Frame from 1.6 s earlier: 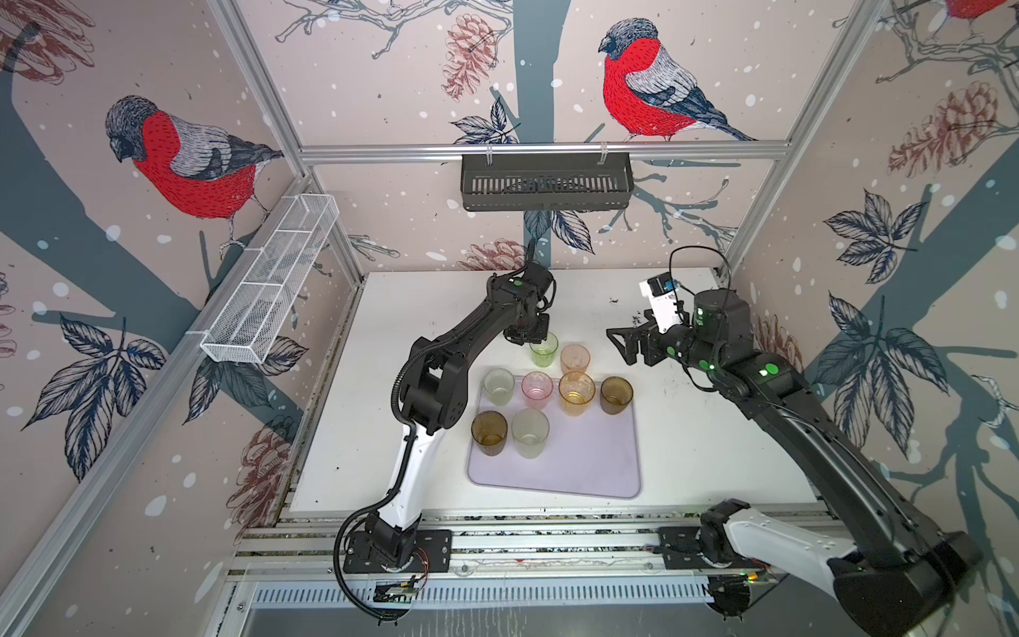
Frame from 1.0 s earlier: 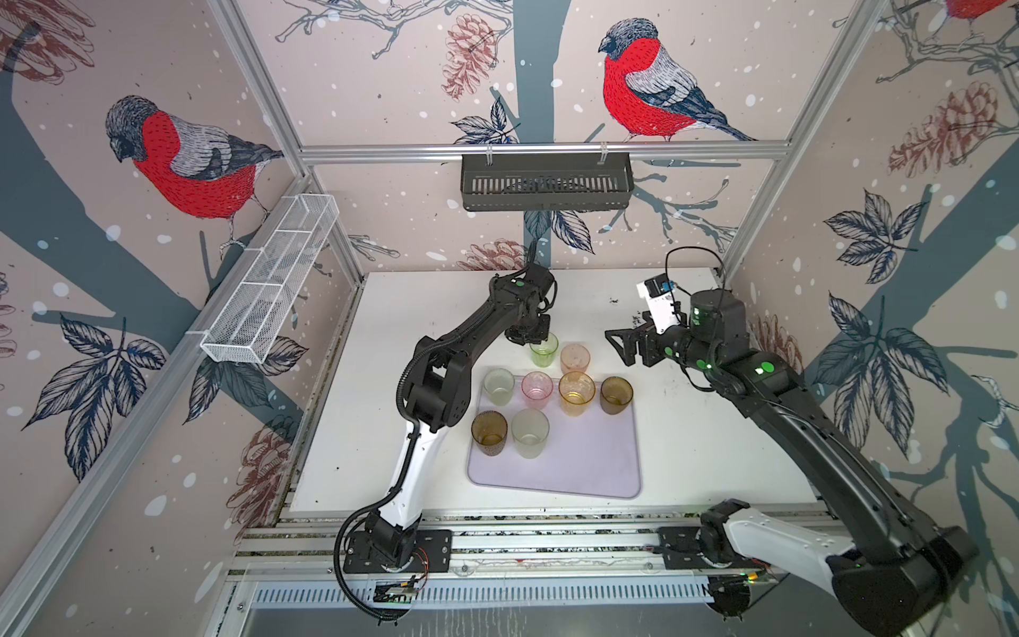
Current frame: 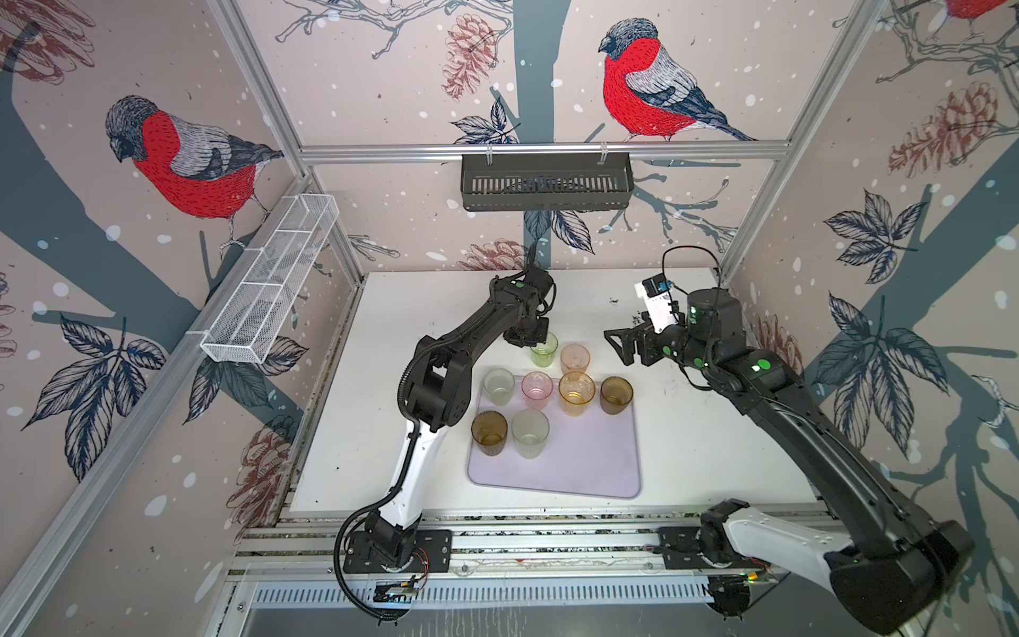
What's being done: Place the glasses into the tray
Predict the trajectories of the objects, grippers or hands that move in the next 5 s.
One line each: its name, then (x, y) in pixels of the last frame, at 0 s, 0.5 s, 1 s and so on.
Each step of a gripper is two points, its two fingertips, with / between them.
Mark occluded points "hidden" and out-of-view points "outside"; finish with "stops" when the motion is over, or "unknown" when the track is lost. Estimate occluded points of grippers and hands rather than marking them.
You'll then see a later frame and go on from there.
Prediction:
green glass: (543, 349) (542, 347) (542, 346) (539, 340) (540, 331) (547, 329) (555, 340) (564, 358) (574, 382) (580, 408) (579, 426)
robot's left gripper: (529, 343)/(533, 344) (529, 343)/(531, 344) (528, 342)/(530, 342) (525, 336)/(527, 336) (526, 324)/(528, 324) (530, 320)/(532, 320) (537, 332)/(539, 333) (546, 350)/(548, 351) (562, 370)/(564, 371) (568, 397)/(570, 399) (566, 413)/(567, 414)
robot's right gripper: (606, 333)/(640, 316) (606, 332)/(640, 315) (606, 332)/(640, 315) (606, 330)/(640, 313) (606, 329)/(641, 312) (608, 330)/(642, 313) (609, 332)/(643, 315) (619, 334)/(655, 320) (628, 335)/(665, 324) (632, 341)/(668, 333) (633, 344)/(669, 336)

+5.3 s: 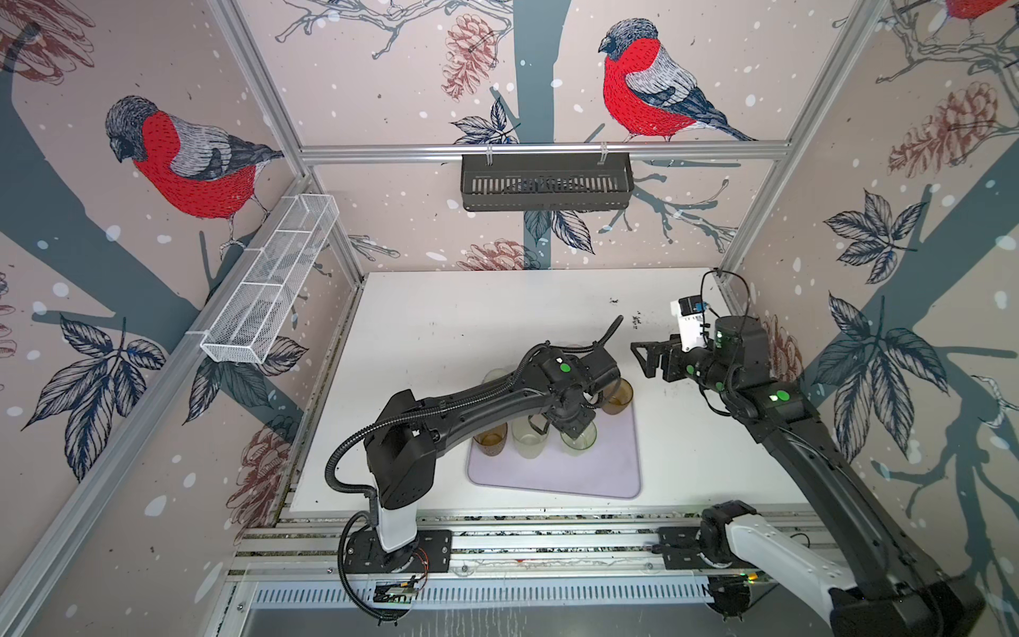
robot's left gripper: (566, 421)/(567, 422) (565, 427)/(567, 429) (565, 431)/(566, 432) (565, 431)/(566, 433) (564, 431)/(566, 432) (564, 428)/(566, 430) (562, 425)/(567, 430) (563, 422)/(570, 428) (558, 415)/(570, 426) (567, 392)/(585, 406) (546, 367)/(579, 383)
robot's right gripper: (633, 345)/(668, 337) (633, 345)/(669, 338) (634, 347)/(669, 340) (634, 347)/(669, 340) (634, 347)/(669, 340) (634, 347)/(669, 339) (634, 344)/(669, 337) (634, 343)/(670, 336) (636, 341)/(673, 335) (645, 335)/(685, 332) (650, 330)/(691, 330)

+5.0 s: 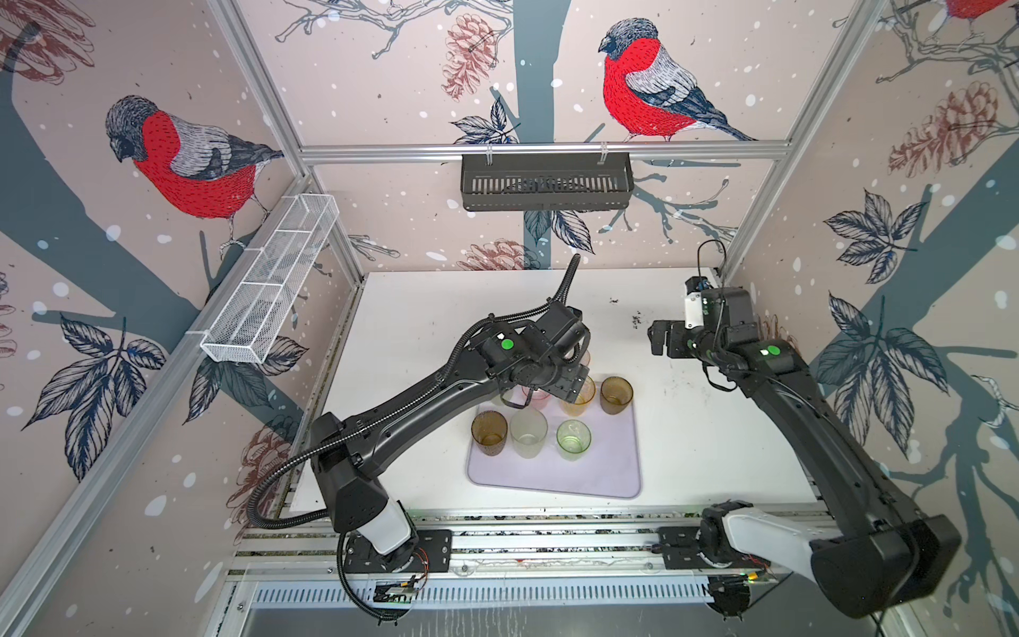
robot's left gripper: (545, 367)/(579, 383) (524, 360)/(567, 374) (509, 365)/(551, 370) (506, 364)/(548, 366) (509, 362)/(550, 363) stops
robot's right gripper: (650, 330)/(691, 330) (631, 327)/(670, 327) (610, 325)/(647, 323) (592, 332)/(625, 328) (585, 342)/(612, 337) (582, 348)/(601, 344) (582, 348)/(597, 345) (582, 351)/(593, 348) stops

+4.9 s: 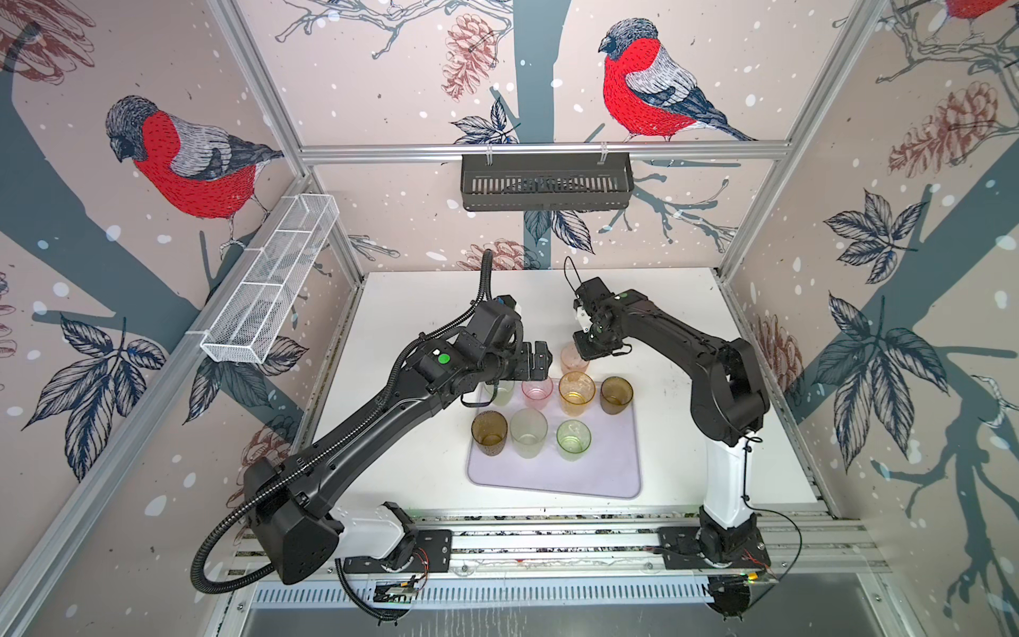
peach-pink glass: (575, 360) (575, 360) (575, 359) (576, 354) (579, 344) (584, 333) (594, 329) (608, 332) (620, 341) (623, 371) (627, 402)
robot's right gripper: (585, 353)/(589, 352) (585, 352)/(588, 351) (586, 352)/(588, 352) (589, 349)/(590, 348) (591, 337)/(592, 337) (598, 327)/(599, 327) (608, 319)/(609, 319) (622, 321)/(624, 321) (638, 335)/(639, 335) (645, 369)/(647, 369) (643, 399)/(644, 399)

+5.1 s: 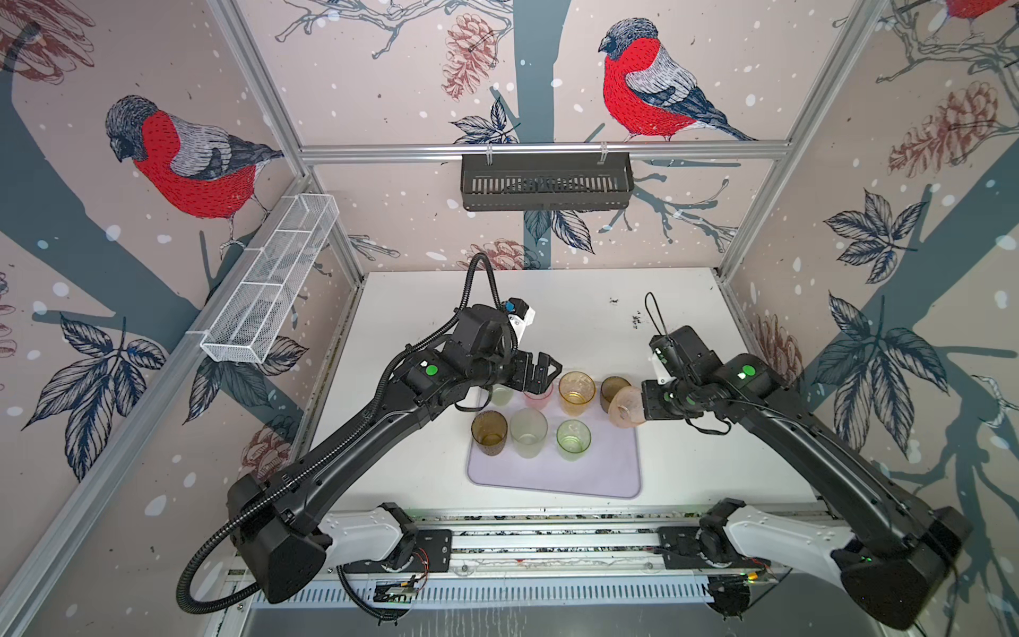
peach-pink glass: (627, 408) (623, 419) (619, 431) (615, 434) stops
robot's right gripper: (641, 404)/(643, 404) (634, 420)/(635, 420) (632, 428)/(634, 428) (628, 429)/(630, 429) (626, 433)/(628, 433) stops

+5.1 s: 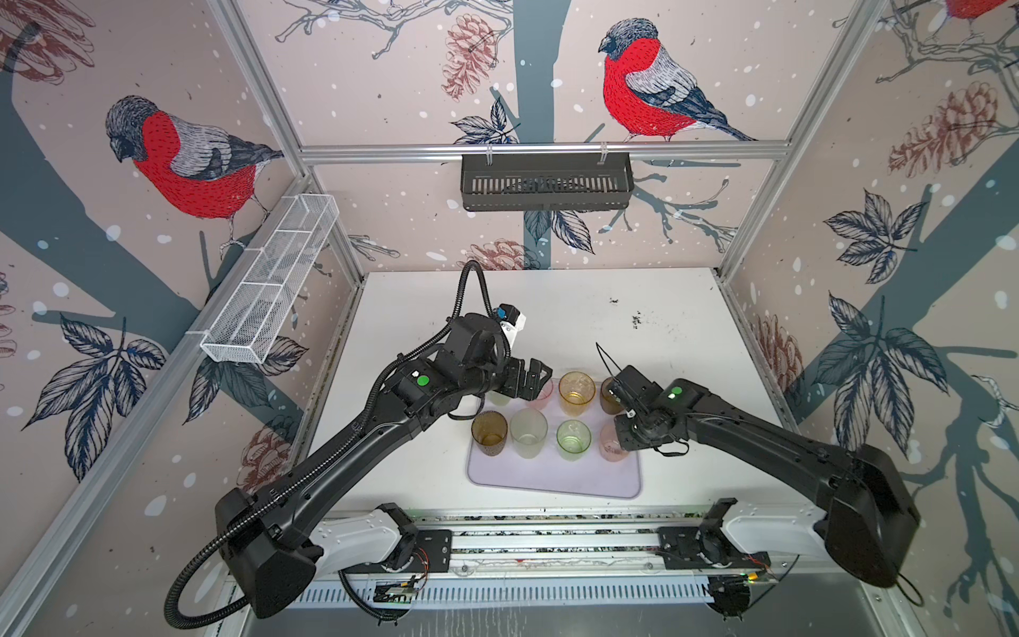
robot's left gripper: (513, 361)/(551, 373) (513, 361)/(551, 372) (511, 356)/(549, 368) (506, 353)/(544, 363) (492, 348)/(528, 354) (465, 353)/(500, 352) (443, 366)/(478, 357) (421, 374)/(459, 362) (381, 397)/(422, 376) (349, 415)/(391, 391) (357, 402)/(400, 384)
robot's right gripper: (622, 436)/(631, 435) (620, 429)/(631, 428) (618, 421)/(634, 420) (614, 407)/(634, 407) (615, 393)/(639, 393) (633, 382)/(662, 387) (643, 367)/(678, 376) (663, 355)/(705, 367) (687, 351)/(730, 368) (711, 363)/(751, 386) (703, 370)/(745, 386)

